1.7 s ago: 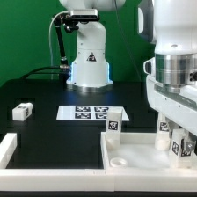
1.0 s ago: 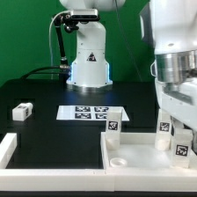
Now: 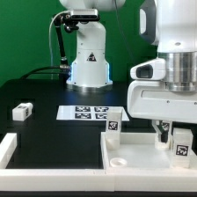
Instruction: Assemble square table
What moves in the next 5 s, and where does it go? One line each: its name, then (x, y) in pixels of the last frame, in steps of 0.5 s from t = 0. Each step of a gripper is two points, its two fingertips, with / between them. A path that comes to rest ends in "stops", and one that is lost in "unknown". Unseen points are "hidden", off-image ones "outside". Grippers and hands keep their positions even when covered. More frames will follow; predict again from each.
white table leg with tags: (164, 128) (164, 127) (164, 124) (164, 128) stops
gripper: (170, 142)/outside (176, 143)/(191, 146) (182, 141)/(185, 148) (180, 141)/(180, 149) (146, 122)/(150, 134) (141, 121)/(144, 132) (98, 111)/(106, 118) (71, 102)/(87, 105) (53, 108)/(75, 108) (30, 113)/(55, 112) (15, 106)/(38, 105)

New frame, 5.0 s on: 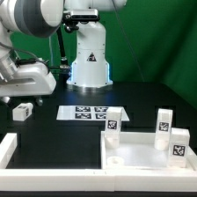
white table leg with tags: (22, 112) (22, 112) (22, 112) (23, 112) (24, 111) (25, 109) (30, 100) (39, 94) (56, 83) (64, 90) (114, 97)
gripper: (15, 106)/(38, 105) (13, 105)/(36, 103) (6, 110)/(28, 108) (9, 112)/(30, 111) (15, 112)/(28, 112) (17, 112)/(26, 112) (25, 96)/(36, 95) (24, 99)/(35, 97) (48, 83)/(62, 82) (53, 85)/(67, 85) (106, 92)/(122, 91)

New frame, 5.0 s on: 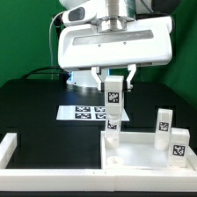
white table leg with tags: (114, 97) (112, 108) (110, 119) (114, 130) (117, 135) (116, 140) (117, 143) (114, 143) stops
white table leg with tags: (179, 148) (179, 148) (179, 148) (179, 148) (179, 148) (178, 148) (176, 145) stops
white square tabletop: (148, 152) (148, 152) (148, 152) (148, 152) (148, 152) (147, 152) (142, 151) stops
white table leg with tags: (113, 126) (113, 126) (113, 126) (113, 126) (113, 126) (113, 126) (107, 126) stops
white table leg with tags: (164, 128) (164, 128) (164, 128) (164, 128) (164, 128) (164, 128) (156, 126) (155, 125) stops
gripper: (106, 92)/(122, 91) (95, 95)/(111, 95) (103, 117)/(120, 117) (105, 121)/(122, 121) (110, 128)/(126, 128) (109, 132)/(125, 133) (109, 137)/(125, 138) (102, 137)/(133, 138) (100, 137)/(136, 138) (98, 132)/(134, 130) (103, 144)/(140, 142)

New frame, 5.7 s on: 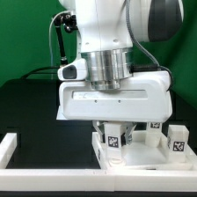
white table leg with tags: (114, 143) (115, 143) (117, 145) (117, 145) (117, 145) (117, 145) (119, 145) stops
white table leg with tags: (178, 144) (180, 146) (182, 149) stops
white square tabletop: (142, 151) (145, 152) (150, 153) stops
white table leg with tags: (106, 126) (109, 126) (114, 127) stops
white table leg with tags: (155, 125) (159, 127) (164, 128) stops
gripper: (109, 143)/(123, 144) (112, 143)/(119, 147) (115, 142)/(120, 148) (108, 137)/(136, 143) (105, 139)/(137, 140) (112, 140)/(126, 141) (125, 137)/(128, 144) (117, 141)/(132, 148) (108, 143)/(140, 146) (109, 142)/(129, 143) (114, 141)/(126, 145)

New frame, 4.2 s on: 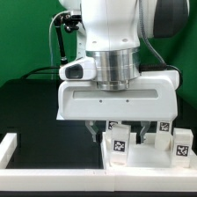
gripper: (101, 142)/(137, 143) (112, 142)/(127, 144) (116, 141)/(124, 146) (118, 141)/(122, 148) (111, 139)/(141, 144) (107, 143)/(144, 142) (114, 143)/(131, 144) (110, 142)/(120, 146) (110, 140)/(115, 147) (104, 138)/(135, 143) (105, 142)/(142, 143)

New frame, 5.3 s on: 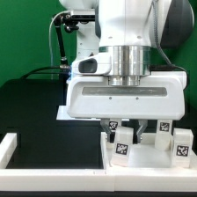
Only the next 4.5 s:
white table leg with tags: (114, 127) (114, 127) (113, 127) (112, 127) (112, 127) (112, 127) (113, 127) (113, 127) (114, 124) (114, 122)
gripper: (114, 142)/(133, 143) (115, 141)/(127, 145) (116, 139)/(121, 144) (107, 138)/(138, 142) (99, 139)/(136, 138) (107, 139)/(130, 138) (110, 137)/(125, 140) (111, 135)/(118, 141) (115, 135)/(115, 141) (119, 134)/(111, 140)

